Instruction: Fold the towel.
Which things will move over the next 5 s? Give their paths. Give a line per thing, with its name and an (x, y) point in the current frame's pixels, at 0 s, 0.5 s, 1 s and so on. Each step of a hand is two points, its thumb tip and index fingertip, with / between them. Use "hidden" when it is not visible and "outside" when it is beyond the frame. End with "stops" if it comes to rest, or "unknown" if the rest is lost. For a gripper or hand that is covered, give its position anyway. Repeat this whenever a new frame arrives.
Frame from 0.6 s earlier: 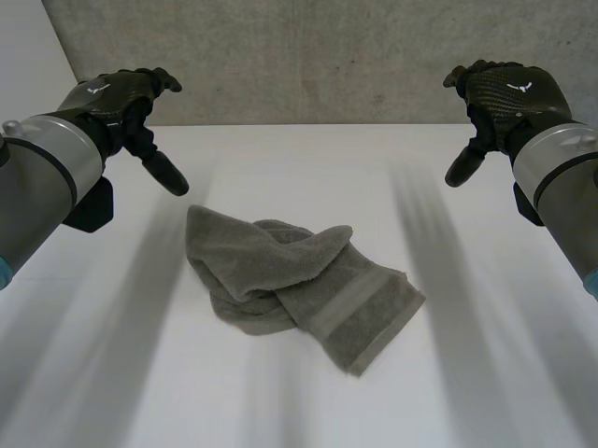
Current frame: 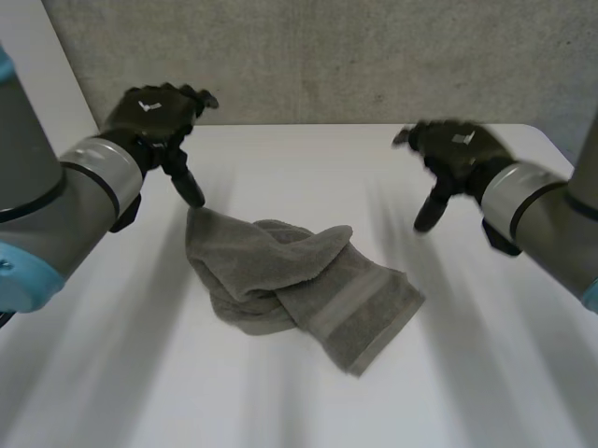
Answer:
grey towel: (297, 281) (283, 177) (269, 74) (275, 112) (290, 221) (290, 238) (290, 242) (290, 236) (299, 234) (319, 235) (342, 254)
left robot hand: (198, 203)/(215, 105) outside outside outside (181, 289)/(201, 245) (173, 292)/(195, 248) (169, 286)/(191, 244) (174, 290)/(188, 253) (172, 305)/(190, 265) (149, 301)/(170, 262) (131, 271)/(158, 229)
right robot hand: (420, 228)/(395, 143) outside outside outside (405, 254)/(379, 217) (414, 290)/(383, 224) (427, 293)/(405, 260) (469, 259)/(455, 235) (515, 233)/(504, 210) (549, 226)/(533, 201) (565, 231)/(539, 206)

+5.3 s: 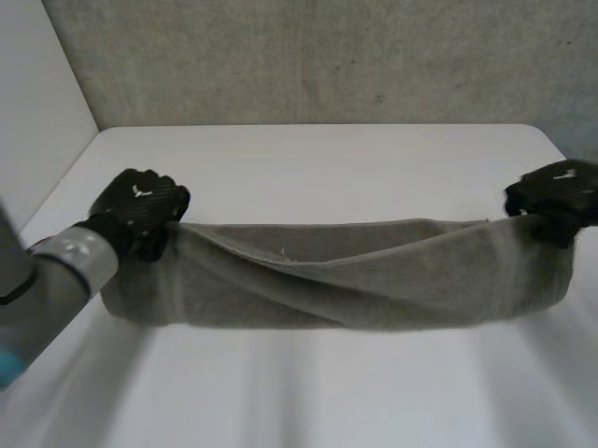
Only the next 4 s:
grey towel: (338, 273) (335, 254) (332, 263) (345, 264) (372, 268) (347, 267) (319, 269) (304, 261) (295, 257)
left robot hand: (151, 256)/(178, 215) (187, 229)/(205, 200) (182, 236)/(215, 163) (176, 264)/(207, 178) (170, 285)/(199, 188) (170, 283)/(197, 184) (173, 279)/(200, 181) (178, 250)/(201, 148) (181, 232)/(202, 128)
right robot hand: (542, 235)/(512, 211) (493, 210)/(471, 183) (508, 192)/(477, 122) (535, 238)/(510, 187) (553, 250)/(534, 214) (334, 239)/(307, 196) (348, 270)/(318, 222) (287, 297)/(255, 256) (250, 313)/(217, 277)

